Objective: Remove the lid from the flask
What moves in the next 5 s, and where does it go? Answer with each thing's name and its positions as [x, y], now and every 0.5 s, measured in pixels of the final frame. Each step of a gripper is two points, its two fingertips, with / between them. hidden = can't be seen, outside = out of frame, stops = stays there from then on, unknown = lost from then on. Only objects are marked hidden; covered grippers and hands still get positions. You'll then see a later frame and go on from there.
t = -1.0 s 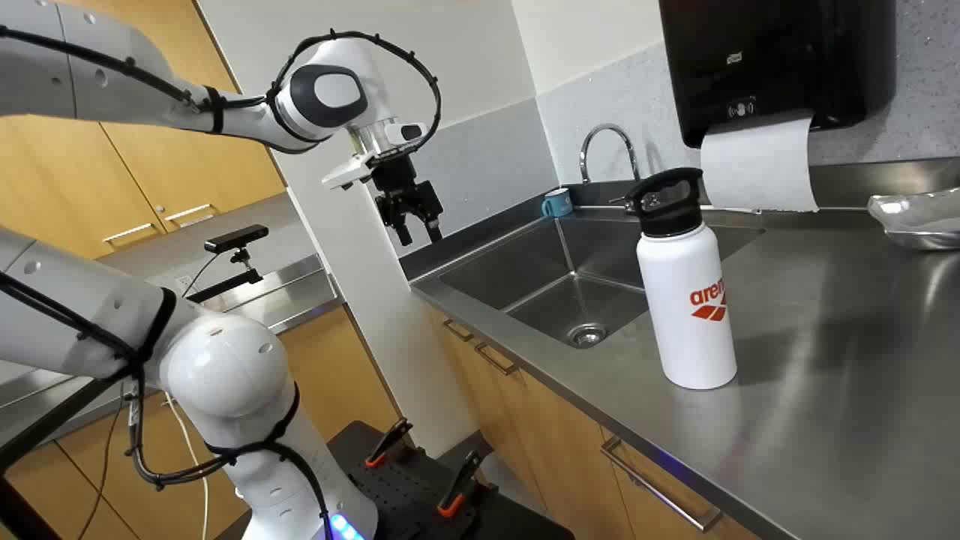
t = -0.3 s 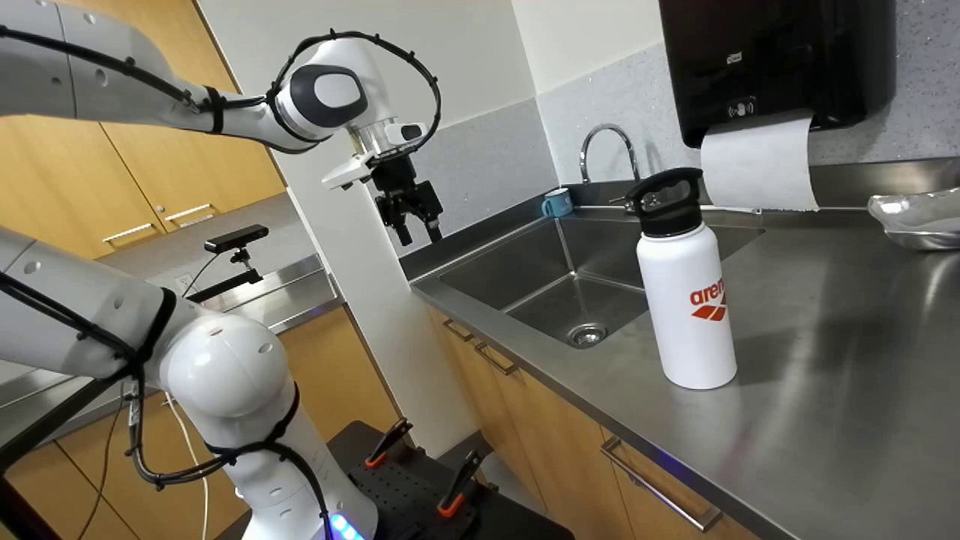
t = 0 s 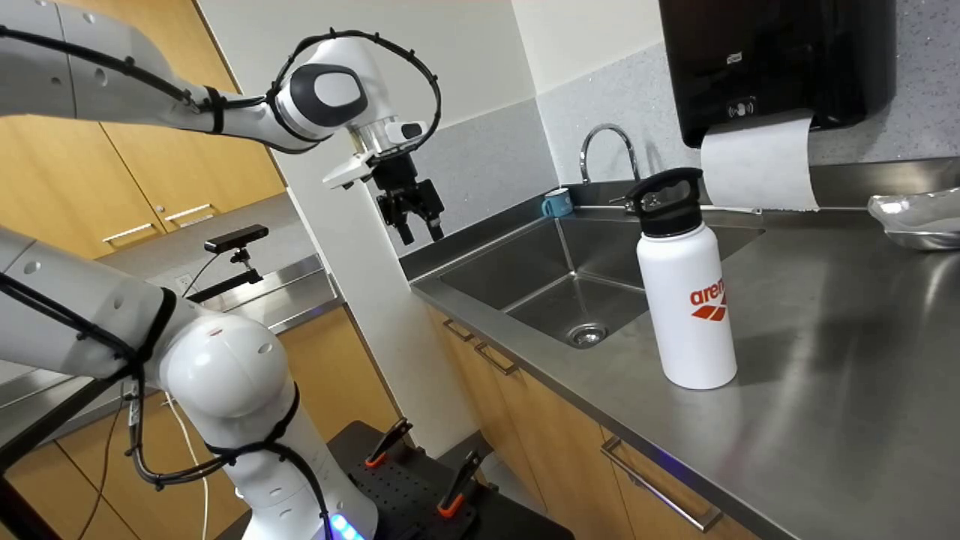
black flask lid: [666, 202] [666, 202] [666, 202] [663, 200] [661, 199] [660, 199] [660, 199] [660, 199] [659, 195] [660, 188] [709, 169]
gripper: [438, 238]/[411, 242] [484, 170]/[458, 178] [561, 136]/[536, 143] [642, 145]/[614, 147] [664, 155]/[631, 155] [665, 162]/[632, 161] [666, 174]/[633, 170] [664, 185]/[642, 181] [659, 186]/[652, 185] [658, 177]/[651, 176] [663, 139]/[655, 139]

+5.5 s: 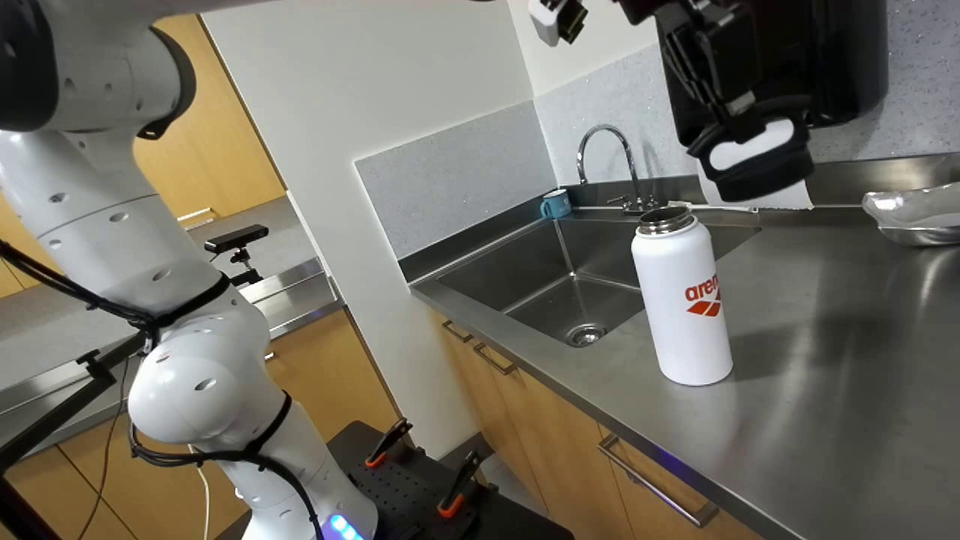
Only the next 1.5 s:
black flask lid: [754, 152] [773, 261] [792, 370] [804, 442]
gripper: [754, 136]/[744, 135] [790, 293]/[782, 282] [793, 385]/[787, 372] [809, 435]/[805, 420]

